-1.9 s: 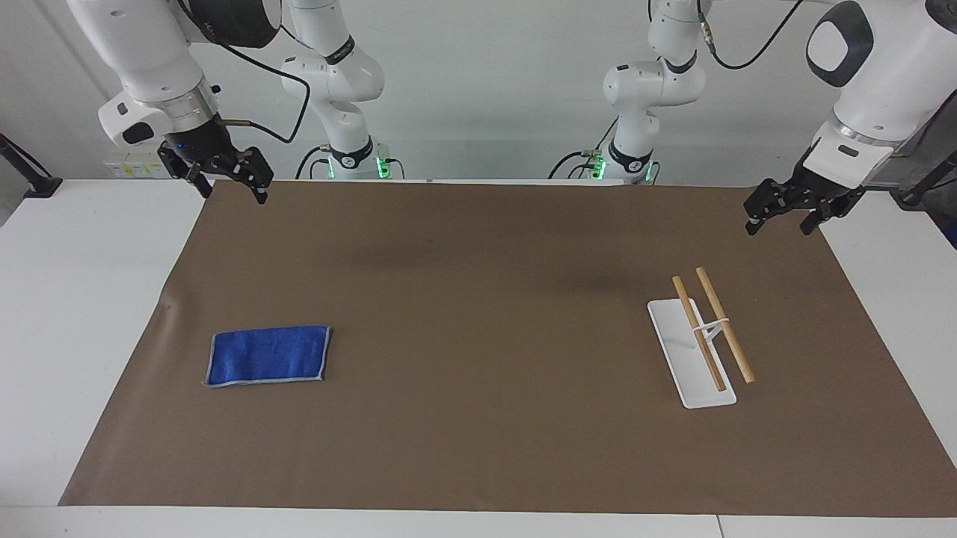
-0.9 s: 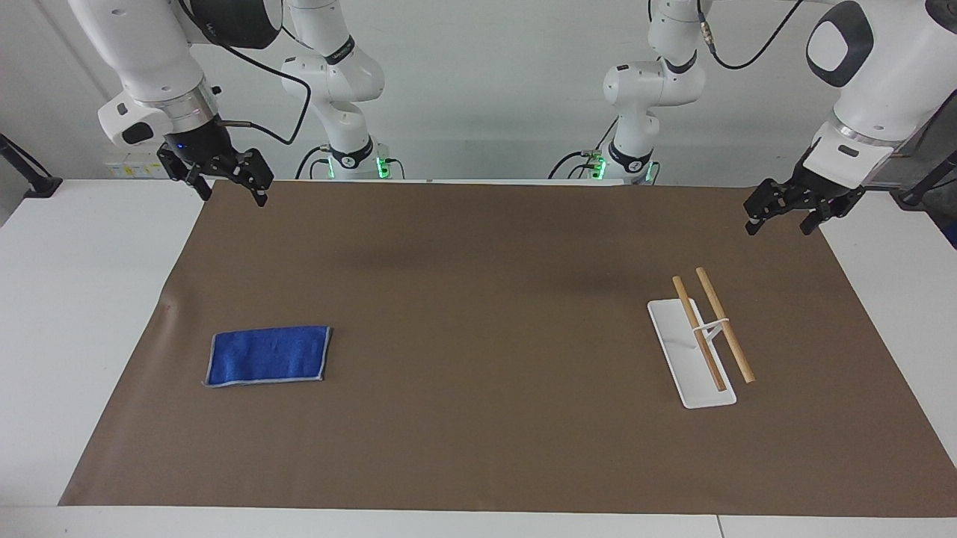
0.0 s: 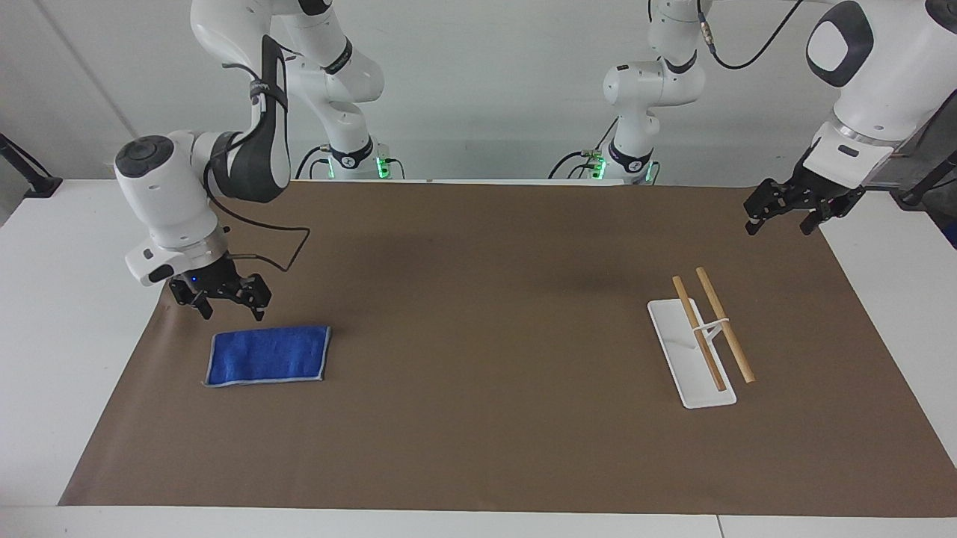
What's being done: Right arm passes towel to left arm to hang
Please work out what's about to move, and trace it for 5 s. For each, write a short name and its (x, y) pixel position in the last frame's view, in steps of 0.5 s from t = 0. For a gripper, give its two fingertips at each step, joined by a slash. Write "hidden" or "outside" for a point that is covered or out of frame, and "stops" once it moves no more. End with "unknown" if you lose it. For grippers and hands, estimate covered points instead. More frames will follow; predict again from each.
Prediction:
blue towel: (269, 356) (269, 356) (269, 356) (269, 356) (271, 357) (291, 365) (310, 365) (393, 331) (483, 293) (518, 285) (540, 278)
robot's left gripper: (752, 231)/(803, 230) (752, 231)/(803, 230) (752, 231)/(803, 230) (752, 231)/(803, 230) (752, 231)/(803, 230) (752, 231)/(803, 230) (752, 231)/(803, 230) (752, 231)/(803, 230) (752, 231)/(803, 230) (713, 221)/(762, 221) (623, 226)/(649, 215)
robot's right gripper: (210, 315)/(258, 316) (224, 347)/(268, 349) (236, 361)/(278, 363) (248, 365)/(273, 365) (257, 366)/(264, 366) (266, 365)/(273, 365) (329, 346)/(336, 346) (406, 312)/(412, 312) (468, 286)/(473, 287) (517, 272)/(520, 272) (520, 270)/(523, 272)

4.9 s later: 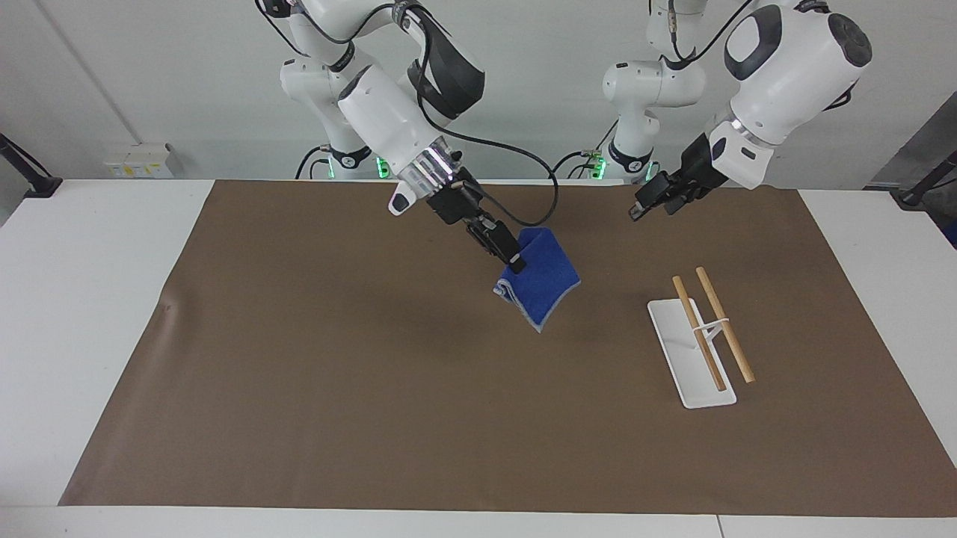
blue towel: (540, 278) (541, 279) (543, 279) (548, 274) (550, 272) (558, 275) (586, 288) (632, 312) (679, 334) (712, 337) (719, 335)
robot's left gripper: (636, 217)/(670, 211) (613, 246)/(624, 230) (605, 270)/(601, 253) (575, 287)/(569, 271) (575, 290)/(571, 280) (577, 290)/(577, 290) (588, 295)/(588, 295) (632, 316)/(632, 316) (705, 339)/(705, 338) (768, 339)/(767, 339) (761, 331)/(760, 330)
robot's right gripper: (520, 270)/(523, 271) (523, 271)/(526, 272) (523, 272)/(526, 273) (535, 265)/(538, 266) (534, 265)/(538, 266) (534, 265)/(538, 267) (512, 265)/(529, 272) (437, 271)/(465, 278) (354, 241)/(397, 248) (313, 233)/(361, 236) (257, 215)/(308, 218)

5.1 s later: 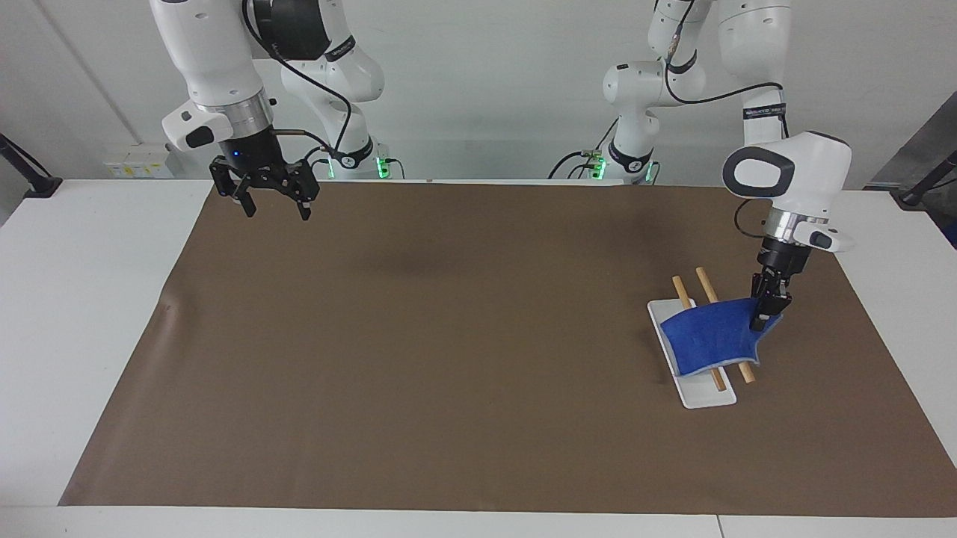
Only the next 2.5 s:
robot's left gripper: (756, 327)/(756, 327) (754, 324)/(745, 311) (764, 324)/(751, 307) (810, 278)/(807, 261) (787, 224)/(819, 204) (744, 219)/(794, 209)
robot's right gripper: (252, 213)/(303, 216) (239, 209)/(293, 213) (226, 217)/(280, 223) stops

